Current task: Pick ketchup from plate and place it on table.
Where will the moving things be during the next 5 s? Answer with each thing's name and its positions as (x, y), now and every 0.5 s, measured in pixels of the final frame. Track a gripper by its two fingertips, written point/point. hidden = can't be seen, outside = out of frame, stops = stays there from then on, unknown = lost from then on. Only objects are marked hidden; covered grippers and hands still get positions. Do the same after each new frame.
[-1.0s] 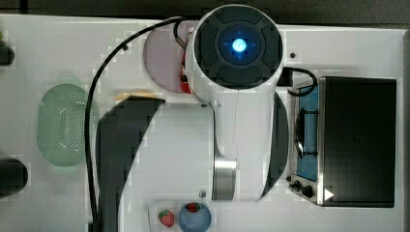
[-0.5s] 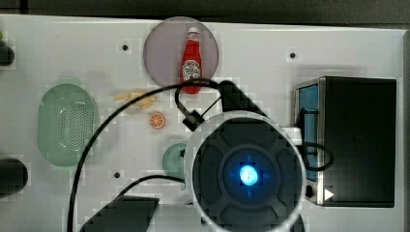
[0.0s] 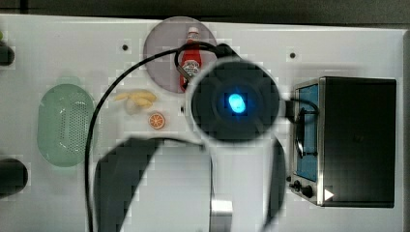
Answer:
red ketchup bottle: (192, 63) (192, 63) hidden hidden hidden hidden hidden hidden hidden (225, 97) (225, 135)
gripper: (231, 124)/(200, 93) (212, 109)/(187, 88) (206, 97)/(181, 84) (206, 77)/(179, 73) (205, 63)/(178, 62) (202, 67)/(178, 67) (202, 64)/(184, 63) (205, 61)/(185, 60) (222, 54)/(195, 50) (236, 113)/(210, 108) (234, 149)/(214, 144)

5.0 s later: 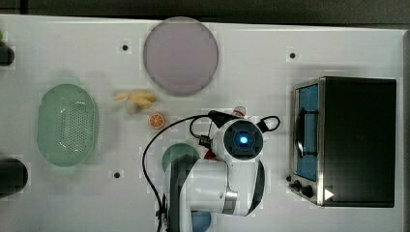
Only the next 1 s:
gripper: (233, 150)/(214, 145) (232, 147)/(207, 140) (234, 147)/(208, 136)

